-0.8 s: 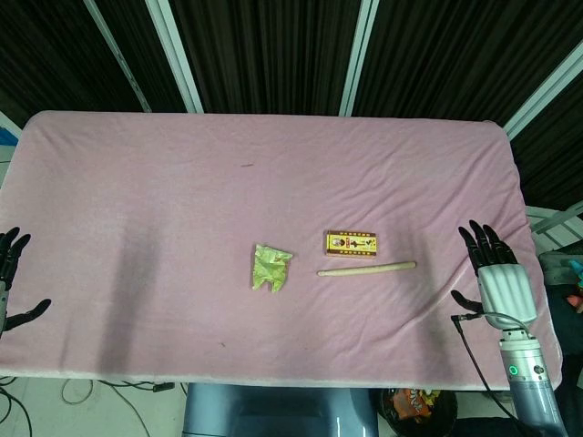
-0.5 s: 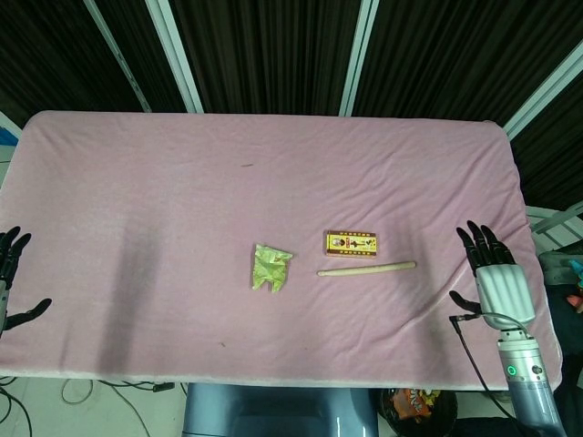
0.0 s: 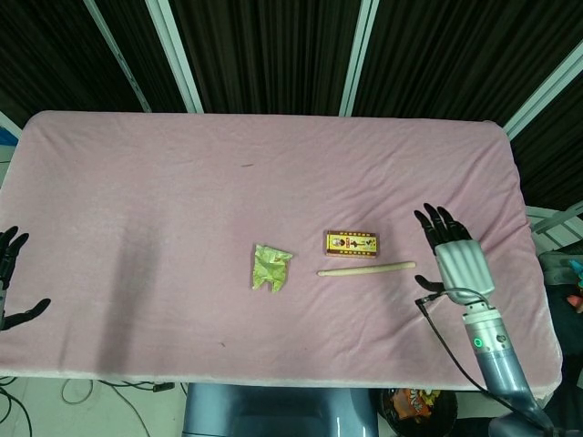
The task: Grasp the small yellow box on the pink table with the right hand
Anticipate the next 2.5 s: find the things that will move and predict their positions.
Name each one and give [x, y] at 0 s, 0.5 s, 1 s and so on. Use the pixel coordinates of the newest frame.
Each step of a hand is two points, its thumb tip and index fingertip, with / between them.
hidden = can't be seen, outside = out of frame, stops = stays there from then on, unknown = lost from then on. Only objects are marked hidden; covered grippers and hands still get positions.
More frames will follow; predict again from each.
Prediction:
right robot hand: [416, 277]/[415, 211] [362, 259]/[352, 203] [353, 259]/[347, 213] [348, 257]/[346, 222] [352, 254]/[351, 225] [355, 252]/[354, 223]

